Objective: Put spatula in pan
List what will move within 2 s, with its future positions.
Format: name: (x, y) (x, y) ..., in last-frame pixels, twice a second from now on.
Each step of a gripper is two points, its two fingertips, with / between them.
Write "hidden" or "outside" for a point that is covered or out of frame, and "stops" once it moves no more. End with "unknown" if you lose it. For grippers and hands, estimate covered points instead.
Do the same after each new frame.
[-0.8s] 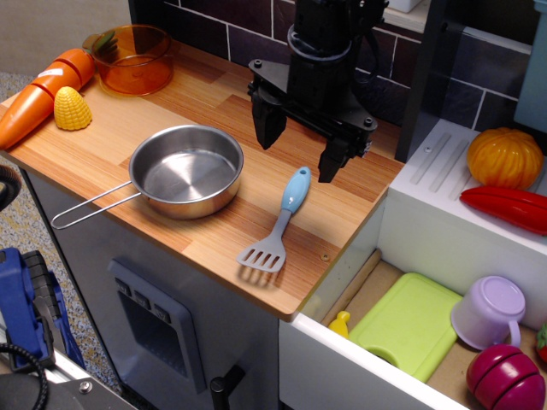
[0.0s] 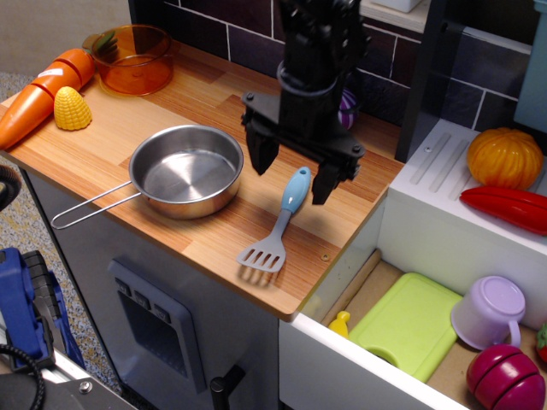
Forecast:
gray spatula with blue handle: (277, 225) (277, 225) (277, 225) (265, 203) (179, 149)
black robot gripper: (260, 174)/(317, 204) (261, 184)/(313, 210) (277, 195)/(309, 210) (280, 177)/(304, 192) (215, 135)/(232, 145)

